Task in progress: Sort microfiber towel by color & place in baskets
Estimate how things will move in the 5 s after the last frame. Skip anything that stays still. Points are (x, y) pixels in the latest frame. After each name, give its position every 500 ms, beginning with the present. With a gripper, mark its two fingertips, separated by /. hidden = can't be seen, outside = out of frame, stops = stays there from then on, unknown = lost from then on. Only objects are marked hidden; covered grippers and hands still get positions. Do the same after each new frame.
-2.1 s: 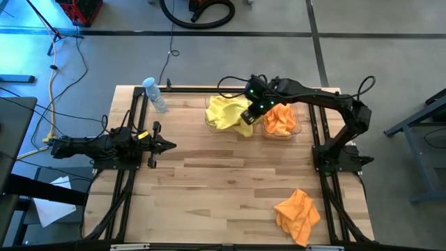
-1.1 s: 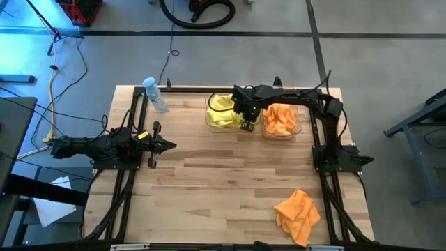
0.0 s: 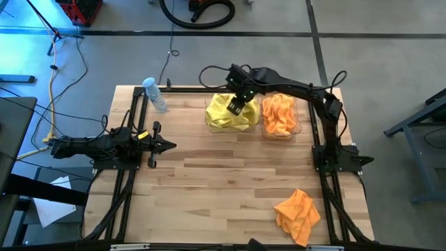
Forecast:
robot's right gripper: (236, 105)/(239, 100) (232, 121)/(235, 116) (231, 113)/(234, 107) (218, 101)/(222, 96) (219, 116)/(222, 111) (217, 110)/(220, 105) (231, 110)/(235, 104) (259, 146)/(264, 142) (289, 187)/(296, 186) (296, 205)/(304, 204) (295, 209)/(302, 207)

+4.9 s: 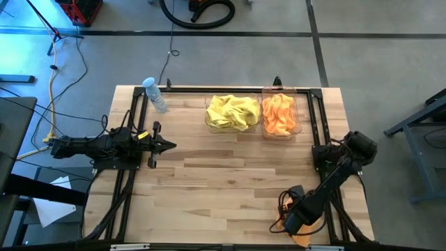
orange microfiber towel: (298, 219) (292, 212) (287, 179) (283, 140) (280, 109) stops
robot's right gripper: (296, 210)/(303, 208) (292, 201)/(292, 201) (271, 177)/(271, 177) (268, 138)/(268, 138) (291, 101)/(291, 101) (285, 103)/(285, 103) (274, 108)/(274, 108) (268, 108)/(269, 108) (271, 99)/(277, 98) (276, 107)/(280, 106) (277, 107)/(281, 106)

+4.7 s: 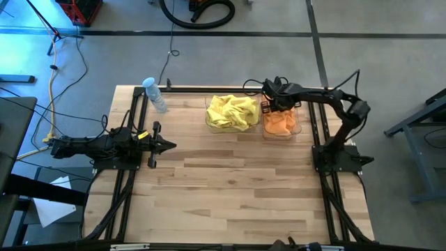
robot's right gripper: (276, 109)/(281, 108) (278, 104)/(283, 104) (277, 119)/(282, 118) (276, 123)/(281, 122) (277, 115)/(281, 113) (263, 141)/(263, 140) (261, 149)/(261, 149) (270, 148)/(270, 148) (276, 150)/(276, 150) stops

